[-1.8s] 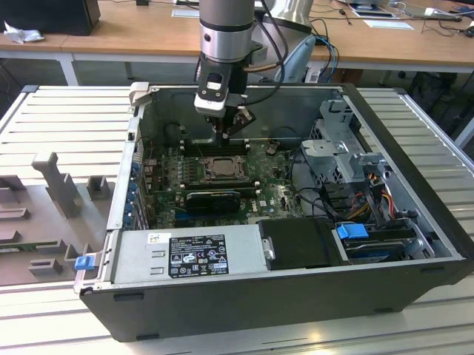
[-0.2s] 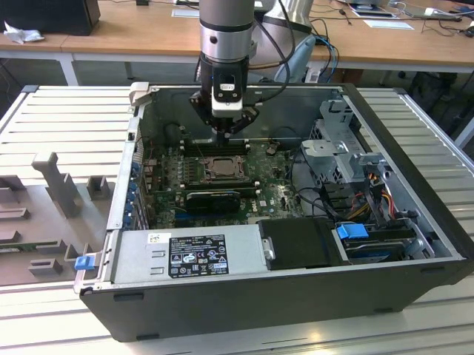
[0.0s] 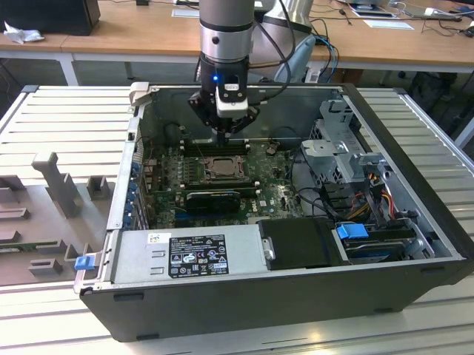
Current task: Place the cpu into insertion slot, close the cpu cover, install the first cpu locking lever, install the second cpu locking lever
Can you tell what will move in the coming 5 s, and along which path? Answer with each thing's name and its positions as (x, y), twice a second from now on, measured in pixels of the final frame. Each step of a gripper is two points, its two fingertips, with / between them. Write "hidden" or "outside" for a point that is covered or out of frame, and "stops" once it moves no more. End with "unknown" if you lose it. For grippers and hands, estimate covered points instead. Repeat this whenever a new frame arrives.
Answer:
gripper: (223, 146)/(222, 146) (223, 146)/(222, 146) (223, 146)/(222, 146) (223, 146)/(222, 146) (223, 146)/(222, 146) (223, 145)/(222, 145) (223, 145)/(222, 145) (223, 145)/(222, 145) (221, 145)/(221, 145) (214, 144)/(214, 144) (207, 144)/(207, 144)

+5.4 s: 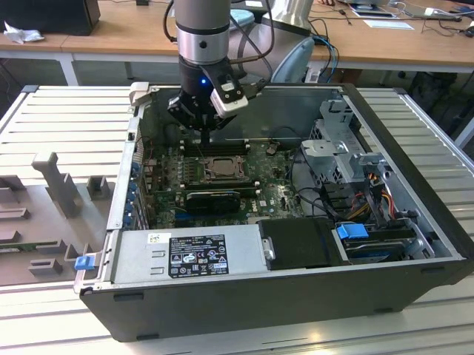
gripper: (205, 144)/(205, 144) (204, 145)/(204, 145) (204, 145)/(204, 145) (203, 145)/(203, 145) (203, 145)/(203, 145) (202, 145)/(202, 145) (198, 145)/(198, 145) (196, 145)/(196, 145) (196, 145)/(195, 145) stops

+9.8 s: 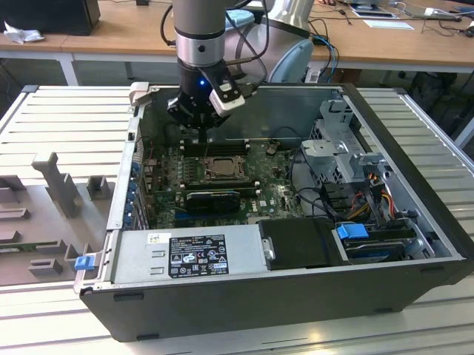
metal cpu locking lever: (207, 149) (211, 150) (215, 151) (218, 152) stops
gripper: (204, 142)/(204, 142) (208, 143)/(208, 143) (209, 141)/(208, 141) (209, 140)/(209, 140) (212, 142)/(211, 142) (213, 144)/(212, 144) (217, 146)/(217, 146) (218, 147)/(218, 147) (222, 148)/(221, 148) (224, 148)/(224, 148) (227, 149)/(226, 149)

